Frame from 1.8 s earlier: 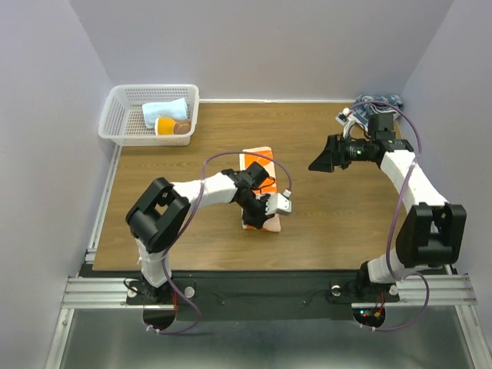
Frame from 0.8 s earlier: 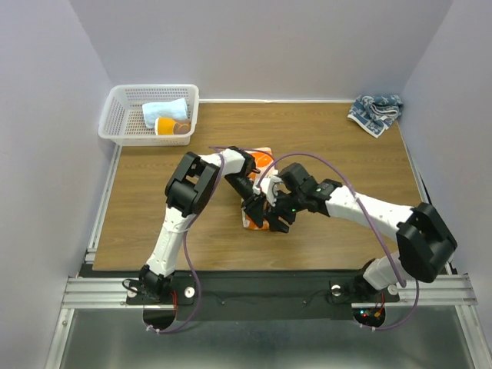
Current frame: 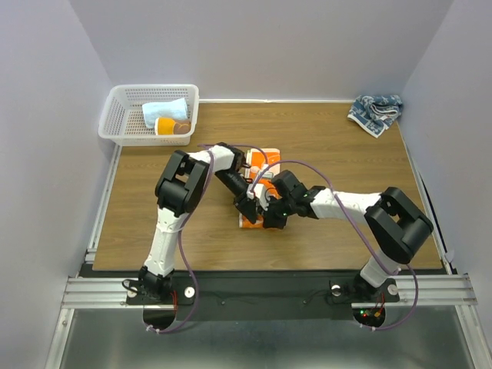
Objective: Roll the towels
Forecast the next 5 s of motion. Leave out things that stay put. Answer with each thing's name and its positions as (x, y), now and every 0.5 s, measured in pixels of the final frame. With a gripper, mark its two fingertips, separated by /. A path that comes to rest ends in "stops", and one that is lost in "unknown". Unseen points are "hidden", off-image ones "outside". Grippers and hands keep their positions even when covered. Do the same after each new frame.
robot's left gripper: (255, 220)/(256, 222) (237, 195)/(239, 200) (223, 195)/(226, 210) (254, 222)/(249, 239) (258, 219)/(254, 230) (264, 226)/(264, 226) (264, 228)/(264, 228) (266, 227)/(266, 227) (262, 227)/(262, 227) (257, 225)/(257, 225) (245, 208)/(245, 212)
robot's right gripper: (264, 226)/(264, 226) (266, 230)/(266, 230) (265, 230)/(265, 230) (262, 227)/(262, 227) (263, 229)/(263, 229) (266, 211)/(270, 211) (297, 172)/(311, 162) (295, 217)/(304, 200) (271, 236)/(275, 217) (264, 227)/(265, 222) (265, 222)/(265, 222)

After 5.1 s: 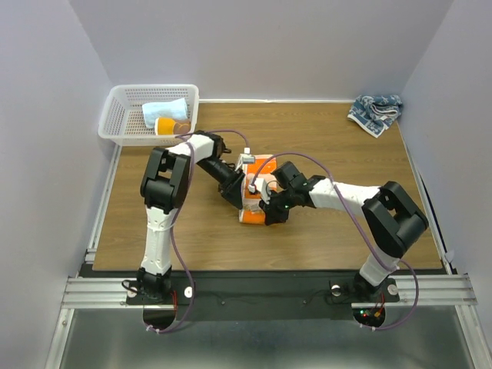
orange and white towel: (258, 191) (258, 199) (260, 201) (260, 201) (260, 198) (259, 196) (256, 196) (253, 198) (252, 199) (261, 211) (259, 211)
robot's left gripper: (241, 203)/(243, 208) (214, 171)/(218, 182) (236, 209)/(233, 232) (257, 222)/(250, 240) (256, 226)/(255, 229) (258, 221)/(257, 223) (258, 219)/(258, 220) (256, 223)/(256, 223) (254, 221)/(254, 222) (228, 189)/(230, 195) (208, 188)/(213, 204)
robot's right gripper: (266, 223)/(266, 223) (263, 231)/(263, 231) (263, 233)/(263, 233) (264, 232)/(264, 232) (265, 219)/(267, 221) (287, 165)/(297, 157) (273, 217)/(282, 199) (257, 232)/(259, 211) (257, 226)/(257, 222) (265, 237)/(265, 234) (260, 235)/(261, 234)

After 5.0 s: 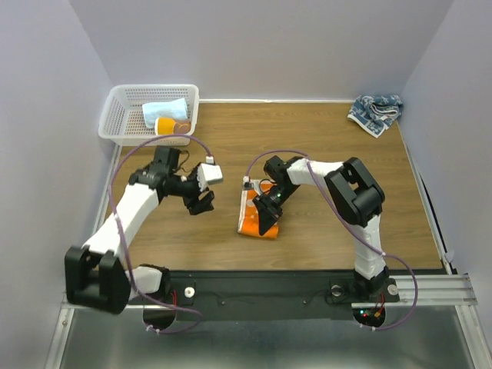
orange and white towel: (259, 211) (260, 211) (261, 211) (260, 210) (256, 207) (252, 206) (249, 207) (248, 207) (254, 223) (257, 230) (258, 229)
robot's left gripper: (209, 190)/(214, 208) (249, 217)/(243, 242) (257, 222)/(253, 237) (251, 231)/(250, 236) (253, 220)/(252, 226) (250, 220)/(250, 222) (247, 222)/(247, 223) (244, 219)/(244, 223) (221, 186)/(223, 199) (197, 150)/(208, 174) (235, 205)/(234, 232)
robot's right gripper: (260, 235)/(261, 234) (260, 233)/(261, 234) (261, 234)/(261, 234) (263, 215)/(266, 217) (292, 165)/(302, 161) (273, 209)/(281, 191) (256, 233)/(259, 211) (252, 223)/(252, 222) (264, 242)/(264, 240) stops

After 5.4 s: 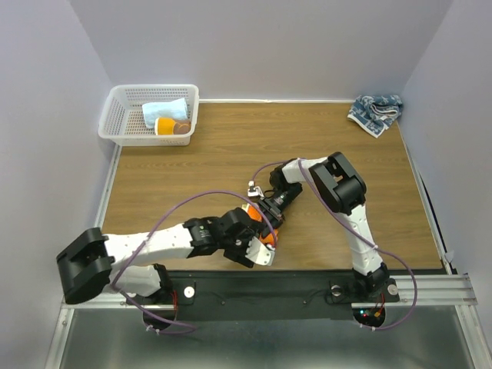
orange and white towel: (258, 228) (259, 226) (260, 223) (257, 220) (251, 218) (248, 220) (247, 220) (252, 228) (256, 232) stops
robot's left gripper: (253, 225)/(245, 248) (258, 229)/(255, 236) (257, 231)/(255, 236) (258, 226)/(257, 230) (252, 225)/(252, 227) (249, 224)/(249, 227) (248, 223)/(247, 226) (238, 198)/(237, 210) (215, 188)/(217, 210) (252, 217)/(245, 242) (251, 228)/(247, 242)
robot's right gripper: (263, 238)/(264, 239) (264, 237)/(264, 238) (272, 187)/(278, 185) (301, 182)/(311, 170) (275, 219)/(283, 199) (260, 230)/(263, 208) (255, 232)/(255, 221) (259, 237)/(259, 234) (263, 240)/(263, 238) stops

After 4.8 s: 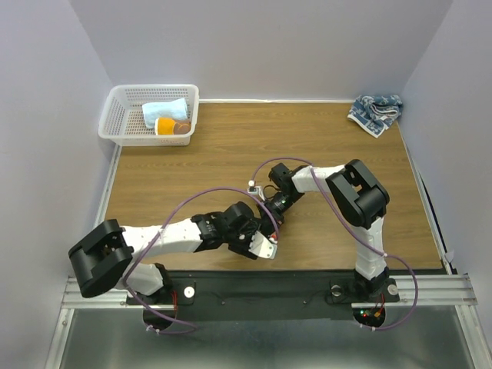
orange and white towel: (258, 231) (257, 227) (254, 222) (253, 219) (253, 219) (254, 220) hidden (254, 220) (242, 201) (199, 118) (135, 103)
robot's left gripper: (255, 224)/(249, 243) (252, 228)/(251, 233) (249, 221)/(249, 226) (250, 220)/(250, 225) (249, 219)/(249, 224) (246, 196)/(245, 220) (256, 207)/(247, 230) (253, 212)/(248, 223) (245, 199)/(245, 205) (199, 118)/(203, 121) (123, 101)/(129, 103)
robot's right gripper: (261, 241)/(261, 240) (265, 234)/(267, 230) (280, 203)/(287, 199) (272, 212)/(278, 213) (267, 220)/(268, 220) (266, 221)/(266, 221) (264, 221)/(264, 221) (265, 220)/(265, 220) (281, 187)/(287, 196) (293, 176)/(300, 183) (294, 179)/(302, 185)

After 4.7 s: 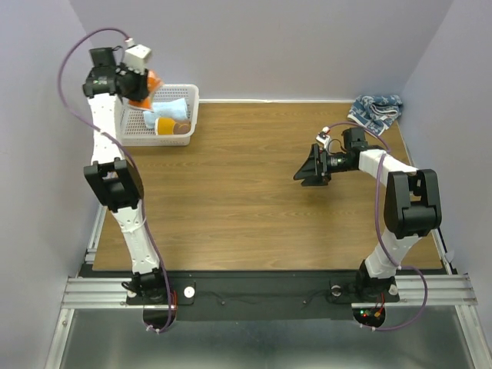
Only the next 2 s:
orange and white towel: (144, 91) (129, 111) (131, 118) (132, 123) (132, 124)
robot's left gripper: (144, 91)/(150, 94) (128, 111)/(133, 112) (126, 116)/(132, 118) (128, 125)/(133, 126) (123, 125)/(138, 128)

